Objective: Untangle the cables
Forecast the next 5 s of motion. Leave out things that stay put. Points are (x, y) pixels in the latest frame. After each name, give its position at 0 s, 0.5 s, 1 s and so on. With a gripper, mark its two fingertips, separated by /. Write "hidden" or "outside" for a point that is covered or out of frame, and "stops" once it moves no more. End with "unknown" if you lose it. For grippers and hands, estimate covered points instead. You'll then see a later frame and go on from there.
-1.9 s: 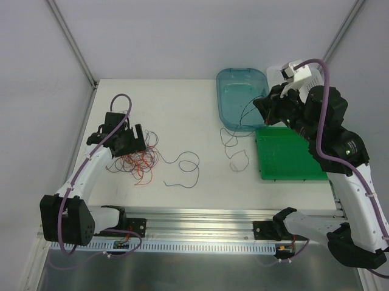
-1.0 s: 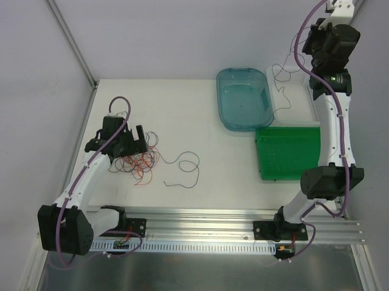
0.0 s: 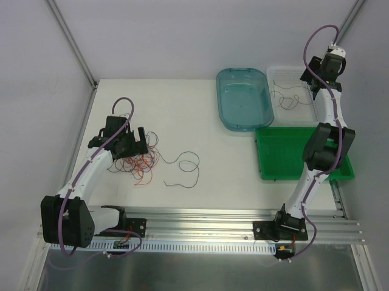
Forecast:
thin dark cable: (137, 157) (137, 157) (137, 157) (137, 157) (137, 157) (137, 157) (137, 157) (137, 157) (137, 157) (138, 155) (146, 150)
thin dark cable: (182, 167) (182, 167) (182, 167) (182, 167) (182, 167) (182, 167) (182, 167) (182, 167) (185, 166) (206, 154) (214, 148)
thin orange cable: (142, 164) (142, 164) (142, 164) (142, 164) (142, 164) (142, 164) (142, 164) (142, 164) (142, 164) (144, 163) (151, 157)
tangle of orange and dark cables: (137, 159) (137, 159) (137, 159) (137, 159) (137, 159) (137, 159) (137, 159) (137, 159) (137, 159) (139, 158) (147, 153)
robot's left gripper: (127, 154)/(148, 150) (127, 155)/(148, 151) (128, 156)/(148, 152) (128, 156)/(149, 152) (128, 157)/(149, 152) (128, 156)/(149, 152) (129, 156)/(149, 151) (129, 160)/(149, 156) (131, 167)/(150, 162) (138, 166)/(143, 165) (136, 166)/(137, 166)
robot's right gripper: (306, 75)/(317, 80) (289, 84)/(298, 88) (276, 100)/(282, 103) (284, 95)/(284, 95) (307, 81)/(312, 84) (285, 97)/(296, 103) (197, 151)/(209, 147) (177, 175)/(187, 167) (187, 165)/(187, 165) (221, 145)/(221, 145) (258, 126)/(258, 126)

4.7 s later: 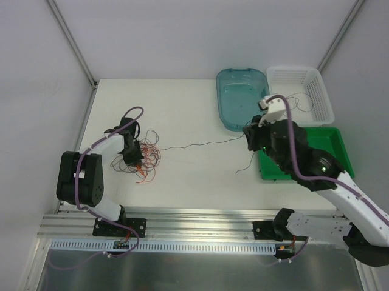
thin dark cable: (139, 154) (153, 146) (167, 137) (171, 150) (174, 163) (174, 163) (184, 155) (191, 155) (194, 158) (188, 152) (175, 137)
thin dark cable: (218, 144) (212, 152) (206, 159) (206, 162) (206, 164) (206, 163) (206, 163) (208, 162) (210, 163) stops
thin orange cable: (145, 162) (156, 153) (166, 143) (169, 152) (171, 160) (173, 159) (181, 157) (188, 163) (192, 168) (192, 171) (198, 170)
tangle of orange and dark cables: (140, 158) (153, 149) (166, 140) (170, 151) (173, 162) (174, 162) (184, 159) (192, 162) (196, 166) (196, 169) (202, 168)
robot's left gripper: (139, 166)/(140, 166) (131, 158)/(132, 158) (151, 134)/(152, 134) (164, 144)/(165, 144) (169, 143)/(170, 143) (171, 143)/(172, 144) (155, 145)/(158, 146) (150, 149)/(171, 152) (171, 152)/(186, 160) (181, 150)/(181, 150) (153, 110)/(153, 110)
robot's right gripper: (244, 128)/(244, 128) (246, 133)/(246, 133) (206, 162)/(215, 156) (185, 153)/(191, 146) (176, 150)/(181, 145) (174, 146)/(174, 145) (191, 144)/(191, 144) (200, 146)/(200, 146) (197, 150)/(197, 150) (197, 152)/(197, 152) (215, 164)/(216, 164)

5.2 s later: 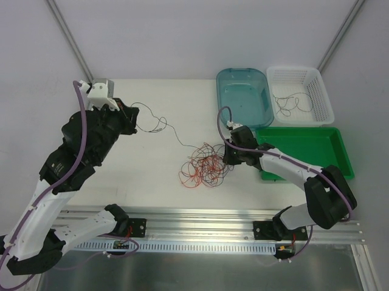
thin dark cable: (167, 129) (145, 127) (143, 125) (165, 137) (169, 137) (176, 138) (173, 155) (179, 161) (180, 160) (185, 157) (212, 135)
robot's left gripper: (137, 107)/(138, 107) (86, 100)/(87, 100) (93, 84)/(94, 84) (140, 108)/(140, 108) (143, 114)/(144, 114) (143, 129)/(143, 129) (152, 136)/(152, 136) (164, 142)/(165, 142) (167, 142)/(168, 142) (164, 140)/(169, 140) (145, 124)/(167, 127)
robot's right gripper: (223, 161)/(224, 161) (232, 160)/(234, 159) (229, 157)/(239, 156) (203, 156)/(216, 147) (200, 153)/(200, 153) (220, 114)/(220, 114) (186, 150)/(189, 147) (169, 157)/(176, 149) (165, 168)/(169, 161) (175, 163)/(175, 163) (200, 119)/(200, 119)

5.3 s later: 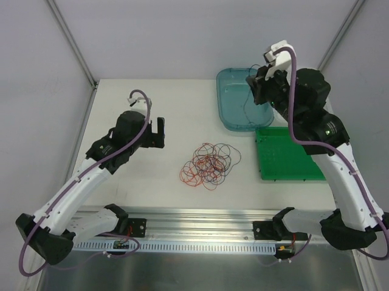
thin dark cable: (254, 102) (269, 99) (284, 96) (289, 97) (290, 94) stops
thin dark cable: (216, 160) (216, 160) (216, 160) (216, 160) (216, 160) (216, 160) (216, 160) (212, 149) (216, 125) (221, 123) (223, 127)
robot's left gripper: (140, 131)/(163, 135) (134, 145)/(156, 148) (135, 148)/(157, 153) (136, 150)/(158, 154) (143, 150)/(164, 155) (157, 157)/(176, 162) (171, 161)/(189, 167) (173, 159)/(191, 165) (173, 155)/(191, 161) (176, 155)/(193, 160) (196, 155)/(210, 159)
robot's right gripper: (248, 77)/(248, 77) (304, 53)/(304, 53) (312, 47)/(312, 47) (287, 87)/(299, 92) (241, 106)/(254, 108) (224, 152)/(236, 147) (216, 154)/(223, 150) (215, 135)/(215, 135) (227, 99)/(227, 99) (229, 101)/(229, 101) (236, 109)/(236, 109)

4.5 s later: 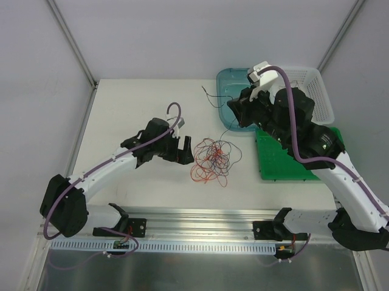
thin dark cable: (221, 123) (224, 127) (239, 136) (282, 148) (274, 151) (268, 129) (291, 93) (295, 78) (289, 97) (288, 100) (288, 101)
thin orange cable: (208, 162) (208, 164) (205, 162) (173, 166) (163, 164) stops
tangle of orange and dark cables: (213, 161) (214, 161) (210, 159) (177, 162) (165, 160) stops
robot's left gripper: (177, 155)/(194, 160) (197, 154)/(211, 158) (182, 152)/(183, 152) (142, 157)/(142, 157) (130, 158)/(139, 153) (117, 145)/(139, 137) (106, 157)/(130, 150) (106, 157)/(130, 151) (107, 157)/(130, 152) (108, 157)/(132, 152) (118, 160)/(141, 156)
robot's right gripper: (229, 101)/(229, 101) (236, 110)/(236, 110) (267, 121)/(267, 121) (320, 131)/(320, 131) (310, 135)/(310, 135) (278, 115)/(278, 115) (308, 75)/(308, 75) (333, 44)/(333, 44) (316, 68)/(324, 71) (284, 82)/(300, 87) (195, 147)/(208, 143)

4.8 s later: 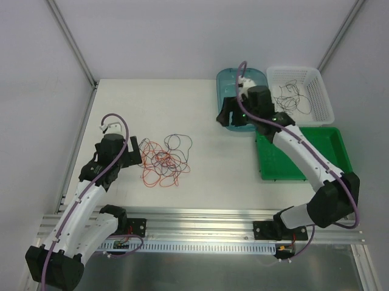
thin orange cable: (163, 164) (163, 164) (163, 164) (182, 157) (197, 152) (200, 156) (208, 175) (210, 175) (213, 175) (237, 160) (242, 158)
tangle of orange and dark cables: (165, 160) (165, 160) (165, 160) (171, 166) (187, 176) (194, 180) (198, 181) (202, 183) (204, 184) (181, 171) (174, 167)
robot's left gripper: (115, 158)/(137, 154) (121, 162)/(144, 159) (122, 163)/(144, 160) (124, 164)/(146, 161) (126, 165)/(148, 162) (129, 165)/(150, 163) (159, 168)/(178, 170) (184, 172)/(203, 172) (193, 176)/(197, 175) (150, 170)/(151, 169) (136, 167)/(137, 166)
robot's right gripper: (218, 119)/(232, 117) (173, 170)/(184, 165) (181, 178)/(181, 178) (198, 142)/(198, 142) (213, 129)/(213, 129) (211, 123)/(211, 123) (215, 144)/(215, 144) (216, 145)/(216, 145) (219, 146)/(219, 146) (276, 131)/(276, 131) (297, 135)/(297, 135)

